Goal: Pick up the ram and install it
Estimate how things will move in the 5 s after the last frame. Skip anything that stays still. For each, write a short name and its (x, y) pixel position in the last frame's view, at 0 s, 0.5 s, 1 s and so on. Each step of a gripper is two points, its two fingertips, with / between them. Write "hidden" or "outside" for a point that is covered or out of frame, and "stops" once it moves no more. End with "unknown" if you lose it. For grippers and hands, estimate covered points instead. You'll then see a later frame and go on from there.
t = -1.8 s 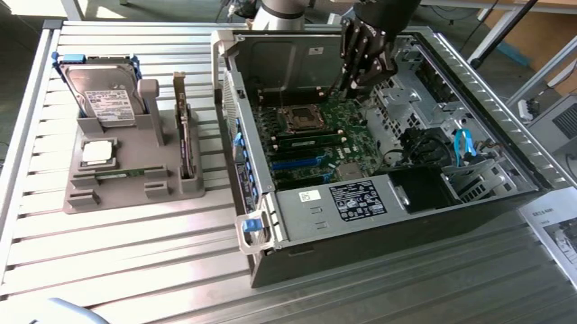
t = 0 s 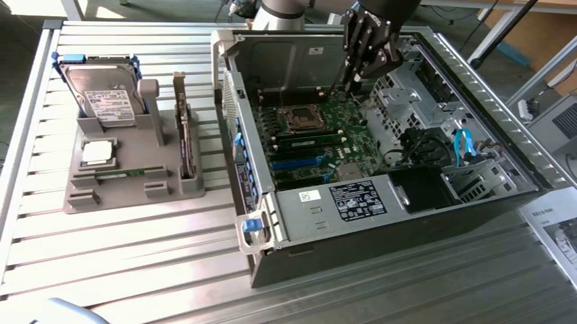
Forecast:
gripper: (348, 82)/(352, 89) (348, 83)/(351, 88) (350, 85)/(350, 85) (350, 85)/(350, 85) (350, 85)/(350, 85) (353, 85)/(353, 85) (358, 85)/(359, 85) (365, 84)/(365, 84) (371, 84)/(371, 84) stops

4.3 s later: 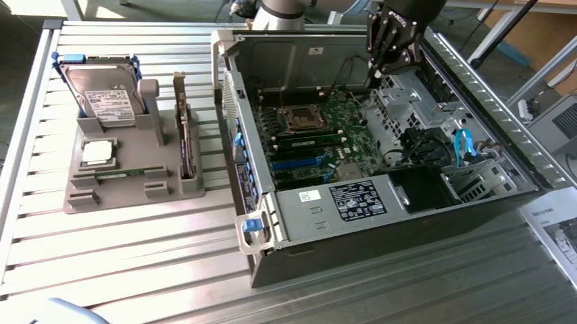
gripper: (371, 84)/(371, 84) (371, 85)/(371, 85) (369, 88)/(369, 88) (368, 91)/(368, 91) (367, 94)/(367, 94) (366, 97)/(366, 97) (365, 101)/(365, 101) (364, 104)/(364, 104) (363, 107)/(363, 107) (361, 109)/(361, 110) (360, 112)/(360, 112)

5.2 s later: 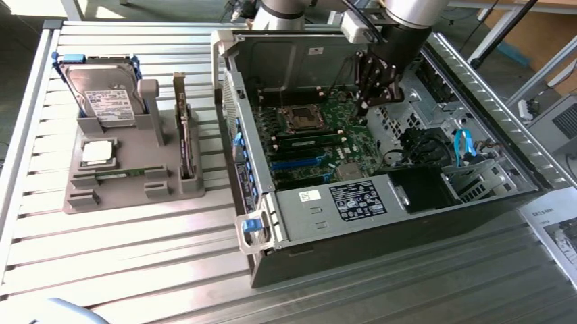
gripper: (359, 113)/(360, 113) (358, 116)/(358, 116) (357, 118)/(357, 118) (356, 120)/(356, 120) (355, 122)/(355, 122) (354, 124)/(354, 124) (353, 127)/(353, 127) stops

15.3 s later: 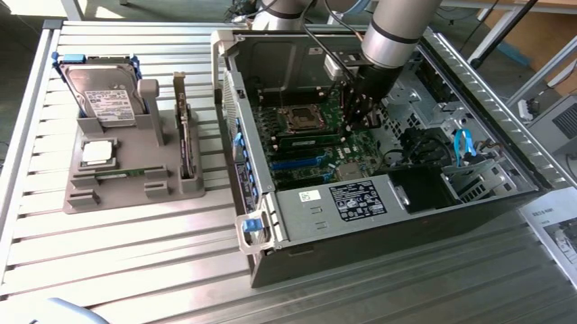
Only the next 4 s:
gripper: (345, 135)/(345, 135) (345, 135)/(345, 135) (345, 134)/(345, 134) (347, 132)/(347, 132) (348, 129)/(348, 129) (349, 128)/(349, 128) (348, 128)/(348, 128) (341, 128)/(341, 128) (334, 129)/(334, 129)

